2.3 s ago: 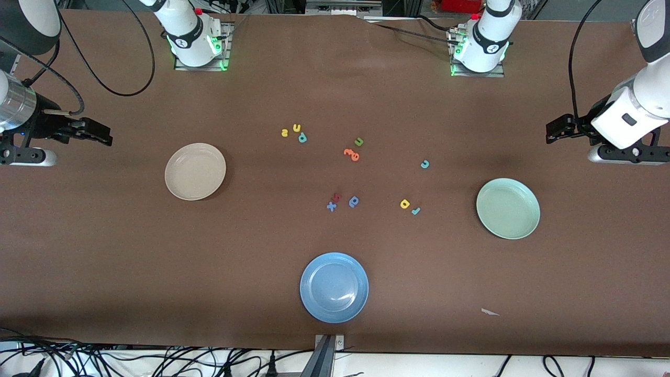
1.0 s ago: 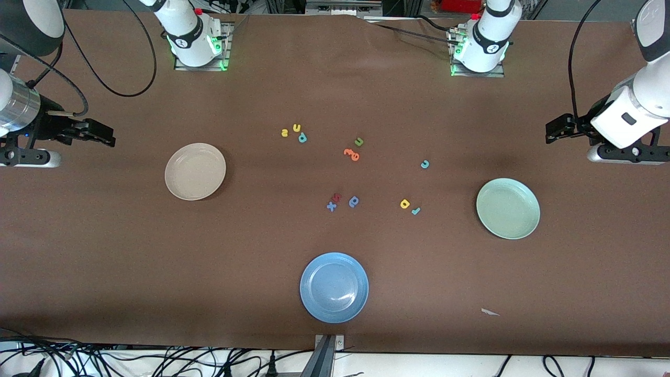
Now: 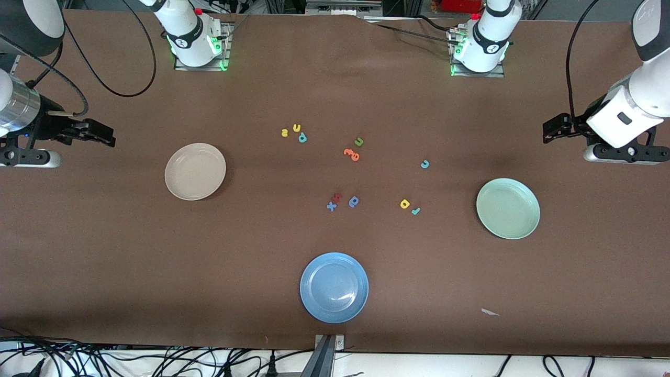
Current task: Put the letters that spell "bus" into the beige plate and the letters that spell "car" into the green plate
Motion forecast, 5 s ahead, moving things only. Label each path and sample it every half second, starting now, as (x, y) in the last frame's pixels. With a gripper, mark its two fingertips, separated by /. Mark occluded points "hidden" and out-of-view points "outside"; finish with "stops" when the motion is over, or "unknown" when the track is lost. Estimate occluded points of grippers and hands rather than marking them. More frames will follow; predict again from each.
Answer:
robot's left gripper: (544, 139)/(584, 142) (544, 139)/(584, 142) (544, 139)/(584, 142) (544, 139)/(584, 142) (544, 139)/(584, 142) (544, 139)/(584, 142) (544, 139)/(584, 142) (544, 139)/(584, 142) (522, 138)/(559, 142) (455, 145)/(488, 147) (424, 147)/(453, 149)
robot's right gripper: (74, 142)/(112, 143) (74, 142)/(112, 143) (74, 142)/(112, 143) (74, 142)/(112, 143) (74, 142)/(112, 143) (74, 142)/(112, 143) (74, 142)/(112, 143) (74, 142)/(112, 143) (73, 149)/(114, 150) (98, 150)/(140, 148) (110, 140)/(145, 138)

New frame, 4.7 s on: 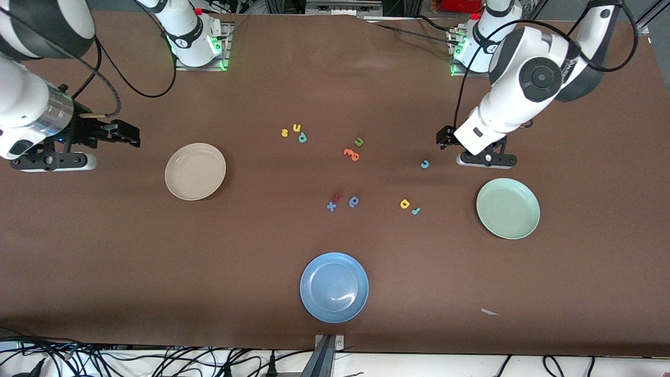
teal letter c: (425, 164) (425, 164) hidden hidden hidden hidden hidden hidden (508, 197) (505, 201) hidden
robot's left gripper: (441, 146)/(473, 149) (420, 149)/(448, 151) (411, 159)/(437, 161) (413, 161)/(436, 162) (416, 161)/(430, 162) (419, 162)/(426, 163) (420, 163)/(427, 163) (440, 172)/(448, 173) (497, 192)/(506, 194) (503, 200)/(516, 204) (475, 205)/(503, 208)
robot's right gripper: (98, 144)/(137, 143) (130, 148)/(165, 144) (218, 157)/(249, 157) (247, 146)/(275, 144) (264, 135)/(290, 132) (265, 137)/(290, 134) (268, 137)/(291, 135) (273, 138)/(289, 136) (279, 139)/(284, 138) (276, 142)/(276, 142) (270, 139)/(286, 138)

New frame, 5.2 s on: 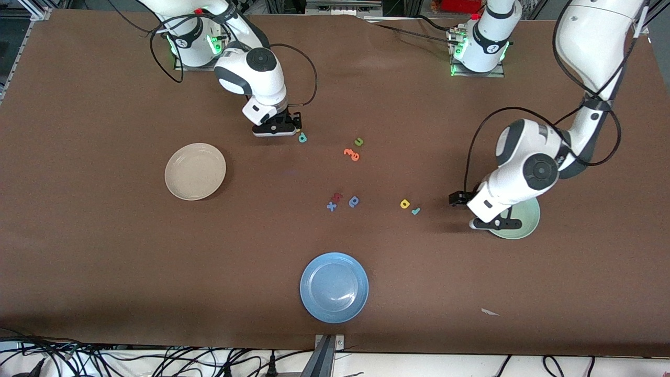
yellow letter s: hidden (285, 132) (285, 131) (284, 130) (284, 130) (284, 130) (284, 130) (283, 130) (283, 130) (280, 133) (271, 141)
robot's left gripper: (455, 203)/(483, 204) (416, 193)/(442, 188) (390, 193)/(414, 183) (394, 207)/(416, 196) (394, 209)/(414, 198) (396, 207)/(410, 199) (399, 207)/(408, 202) (401, 208)/(408, 204) (402, 209)/(409, 205) (430, 214)/(439, 211) (465, 213)/(474, 211)
robot's right gripper: (271, 135)/(292, 134) (271, 129)/(296, 127) (268, 127)/(293, 125) (264, 128)/(288, 125) (268, 130)/(291, 127) (270, 130)/(290, 127) (274, 131)/(288, 128) (276, 131)/(288, 129) (278, 131)/(287, 129) (278, 131)/(287, 130) (269, 141)/(276, 140)

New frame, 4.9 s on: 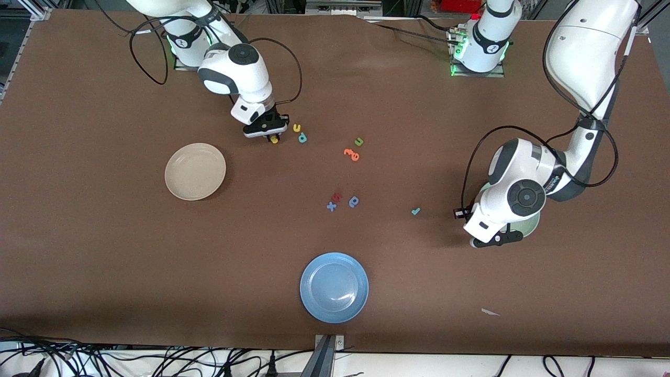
yellow letter s: (274, 139) (245, 151) (214, 161) (209, 168) stops
robot's left gripper: (462, 213)/(471, 211) (483, 212)/(492, 212) (490, 213)/(499, 214) (495, 210)/(513, 211) (452, 206)/(481, 208) (416, 197)/(443, 200) (405, 196)/(430, 200) (399, 204)/(422, 208) (403, 205)/(420, 208) (407, 207)/(420, 209) (410, 208)/(418, 210)
robot's right gripper: (271, 140)/(278, 139) (241, 152)/(248, 150) (206, 165)/(214, 161) (192, 168)/(209, 160) (216, 156)/(243, 149) (260, 132)/(286, 132) (279, 122)/(304, 122) (280, 125)/(304, 125) (285, 126)/(304, 126) (291, 129)/(299, 129) (282, 135)/(289, 135)

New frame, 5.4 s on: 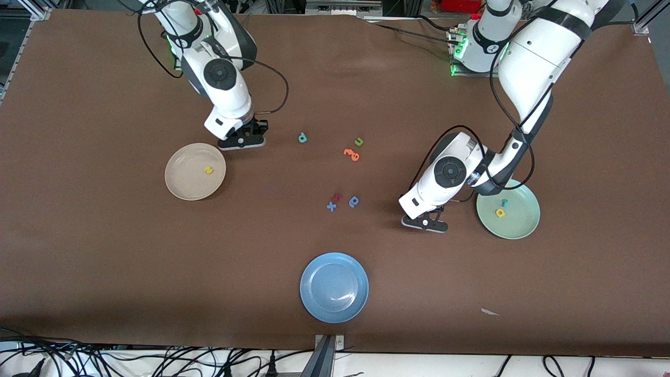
robot's left gripper: (412, 209)/(417, 210) (414, 209)/(417, 210) (433, 218)/(436, 219) (483, 215)/(486, 216) (508, 199)/(514, 201) (508, 199)/(535, 208) (521, 199)/(553, 207) (530, 195)/(563, 200) (550, 180)/(586, 183) (562, 155)/(602, 160) (564, 152)/(604, 157)
robot's right gripper: (246, 140)/(253, 139) (211, 142)/(219, 139) (191, 153)/(198, 149) (187, 169)/(194, 165) (178, 170)/(201, 161) (216, 158)/(243, 153) (260, 144)/(286, 142) (285, 138)/(310, 136) (289, 136)/(314, 134) (289, 138)/(312, 135) (291, 139)/(309, 137)

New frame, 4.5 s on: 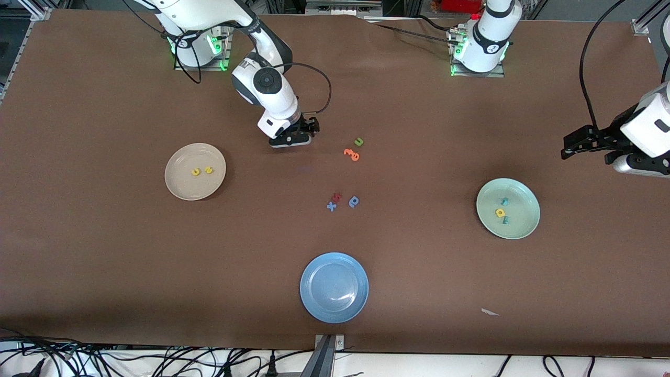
robot's right gripper: (289, 137)/(312, 135) (291, 139)/(309, 137) (297, 140)/(306, 139) (289, 144)/(297, 143) (252, 154)/(260, 153) (202, 166)/(210, 162) (193, 167)/(211, 159) (178, 163)/(207, 154) (128, 161)/(162, 156) (101, 154)/(137, 152) (91, 151)/(128, 151)

